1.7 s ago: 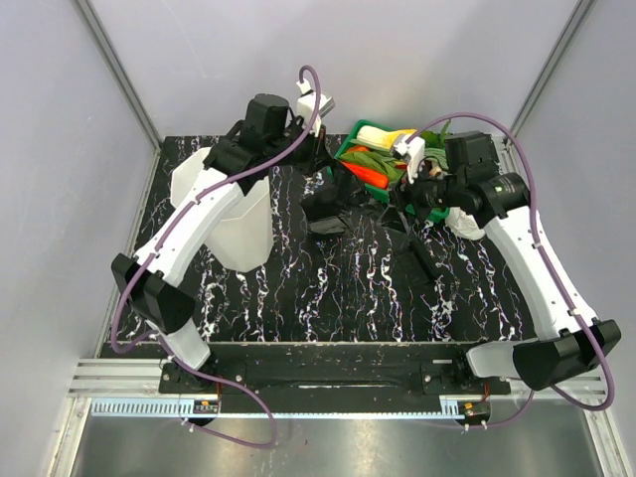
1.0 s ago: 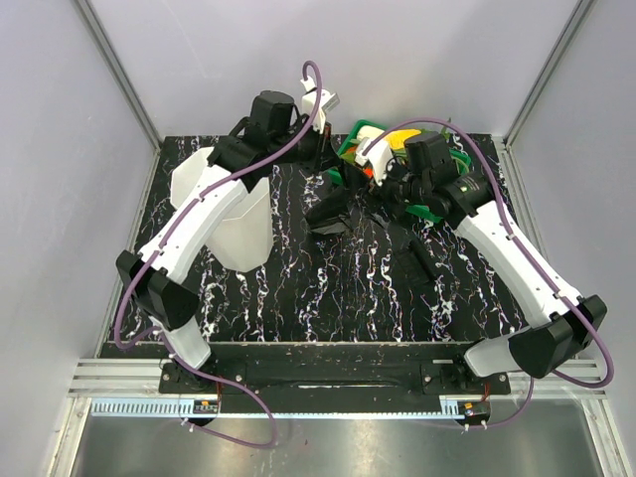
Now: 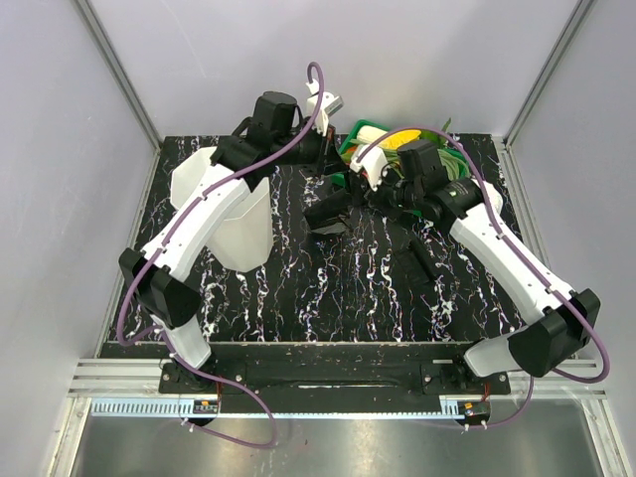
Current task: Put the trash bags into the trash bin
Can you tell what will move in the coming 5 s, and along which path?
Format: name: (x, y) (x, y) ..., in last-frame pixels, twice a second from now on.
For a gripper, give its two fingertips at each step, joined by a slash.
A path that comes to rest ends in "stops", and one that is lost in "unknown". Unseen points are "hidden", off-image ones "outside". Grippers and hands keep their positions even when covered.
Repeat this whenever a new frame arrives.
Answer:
unfolded black trash bag: (333, 207) (349, 212) (355, 221) (359, 230) (359, 232) (357, 232) (354, 235) (352, 235) (350, 237) stops
robot's left gripper: (347, 168)/(347, 168) (328, 171)/(343, 187) (329, 166)/(345, 195) (348, 199)/(360, 227) (356, 221)/(356, 221) (356, 207)/(356, 207) (362, 219)/(362, 219) (355, 210)/(355, 210) (357, 214)/(357, 214) (360, 217)/(360, 217) (366, 223)/(366, 223)
robot's right gripper: (371, 204)/(371, 204) (374, 193)/(374, 193) (371, 195)/(371, 195) (371, 195)/(371, 195) (376, 197)/(376, 197) (376, 209)/(376, 209) (376, 210)/(376, 210) (375, 214)/(378, 210) (368, 220)/(368, 220) (370, 218)/(370, 218) (365, 211)/(365, 211)

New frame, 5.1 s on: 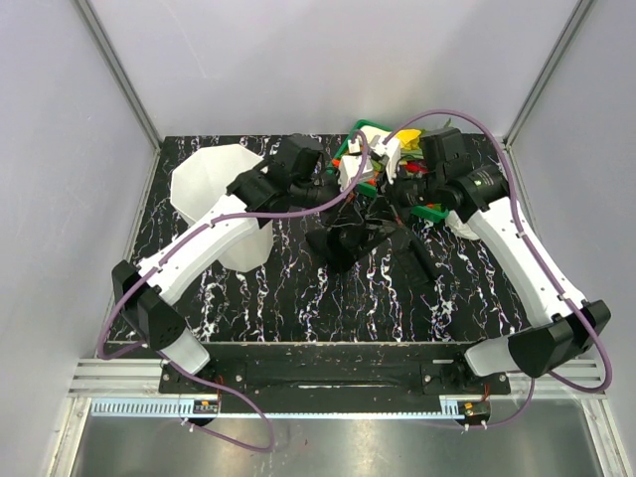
robot's left gripper: (362, 220)/(362, 220) (358, 204)/(358, 204) (368, 218)/(368, 218) (374, 235)/(374, 235) (360, 213)/(360, 213) (362, 216)/(362, 216) (361, 221)/(361, 221) (359, 221)/(359, 221) (360, 224)/(360, 224) (356, 221)/(356, 221) (346, 228)/(346, 228)
robot's right gripper: (366, 215)/(366, 215) (367, 219)/(367, 219) (368, 220)/(368, 220) (369, 217)/(369, 217) (373, 225)/(373, 225) (374, 228)/(374, 228) (375, 230)/(377, 226) (375, 229)/(375, 229) (367, 229)/(367, 229) (367, 236)/(372, 225) (369, 232)/(372, 225)

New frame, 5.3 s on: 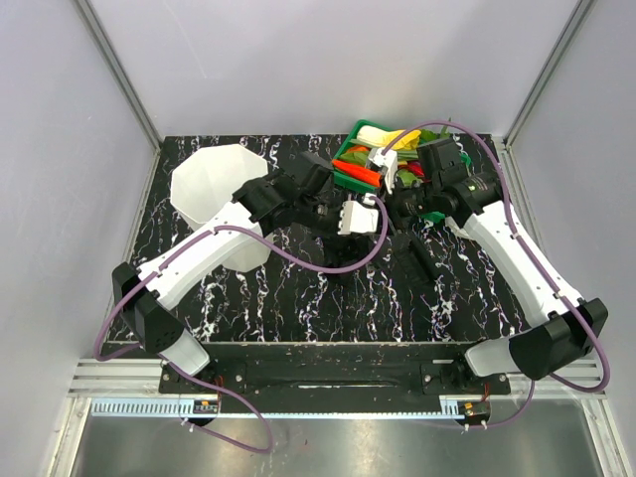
unfolded black trash bag: (348, 250) (348, 250) (347, 250) (347, 250) (347, 252) (346, 253) (346, 253) (347, 254) (347, 256) (352, 268) (352, 270)
robot's left gripper: (349, 231)/(349, 231) (350, 232)/(350, 232) (351, 233)/(351, 233) (351, 233)/(351, 233) (351, 234)/(351, 234) (352, 233)/(352, 233) (353, 233)/(353, 233) (353, 233)/(353, 233) (353, 228)/(352, 237) (353, 216)/(352, 233) (310, 228)/(311, 240)
robot's right gripper: (363, 231)/(365, 225) (359, 234)/(363, 225) (357, 238)/(361, 230) (358, 238)/(361, 231) (358, 238)/(360, 231) (356, 241)/(358, 234) (357, 240)/(358, 238) (358, 237)/(358, 237) (363, 233)/(363, 233) (364, 232)/(364, 232) (347, 261)/(358, 243)

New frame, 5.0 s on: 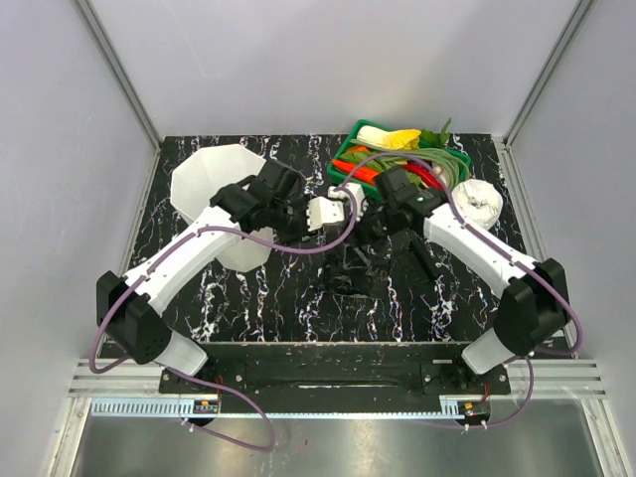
unfolded black trash bag: (352, 270) (353, 270) (355, 272) (361, 273) (367, 274) (370, 273) (369, 271) (368, 267) (371, 261) (373, 259) (356, 249)
robot's left gripper: (309, 229)/(310, 241) (300, 234)/(302, 247) (296, 228)/(299, 242) (304, 212)/(308, 226) (330, 190)/(331, 212) (349, 240)/(340, 261) (350, 259)/(347, 267) (350, 253)/(350, 253) (363, 243)/(363, 243) (369, 238)/(369, 238) (358, 211)/(358, 211)
robot's right gripper: (345, 265)/(356, 246) (334, 276)/(346, 250) (344, 272)/(344, 271) (367, 224)/(367, 224) (371, 253)/(371, 253) (381, 264)/(381, 264) (378, 253)/(378, 253) (380, 248)/(380, 248) (374, 235)/(374, 235) (369, 226)/(369, 226) (358, 228)/(358, 228)

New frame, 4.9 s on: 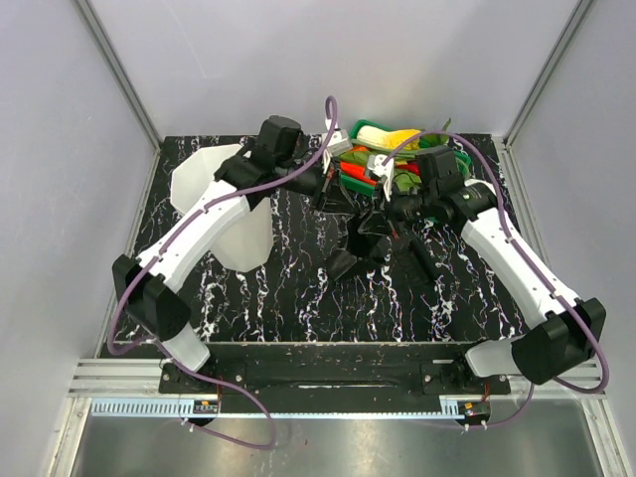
robot's left gripper: (357, 211)/(357, 211) (371, 221)/(371, 221) (362, 216)/(362, 216) (362, 212)/(362, 212) (353, 226)/(353, 226) (344, 207)/(346, 228) (341, 210)/(341, 231) (346, 226)/(344, 241) (358, 241)/(358, 241) (358, 227)/(358, 227) (357, 223)/(357, 223)
robot's right gripper: (359, 230)/(359, 230) (358, 219)/(358, 219) (364, 222)/(364, 222) (365, 229)/(365, 229) (370, 225)/(370, 225) (374, 222)/(374, 222) (378, 225)/(378, 225) (378, 226)/(378, 226) (378, 225)/(378, 225) (377, 230)/(378, 227) (375, 234)/(375, 234)

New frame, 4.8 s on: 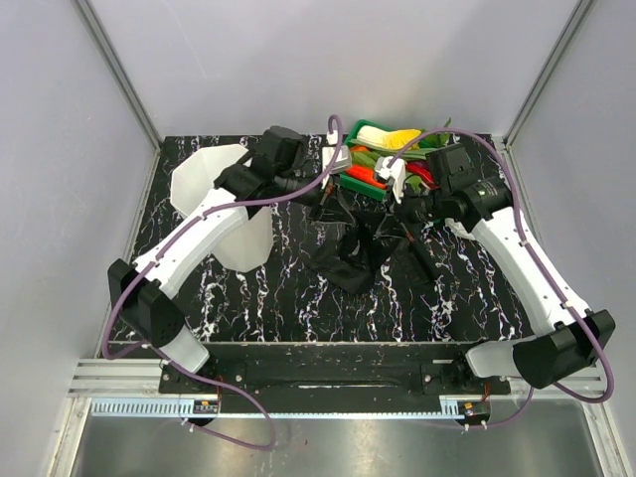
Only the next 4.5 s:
robot's left gripper: (355, 221)/(355, 221) (365, 233)/(365, 233) (365, 234)/(365, 234) (355, 224)/(355, 224) (357, 226)/(357, 226) (356, 217)/(356, 217) (370, 225)/(370, 225) (354, 209)/(354, 209) (352, 209)/(352, 209) (350, 203)/(350, 203)
robot's right gripper: (378, 232)/(378, 232) (373, 235)/(373, 235) (375, 236)/(375, 236) (378, 238)/(378, 238) (378, 239)/(378, 239) (378, 241)/(378, 241) (378, 241)/(378, 241) (378, 237)/(378, 237) (382, 232)/(382, 232) (386, 219)/(386, 219)

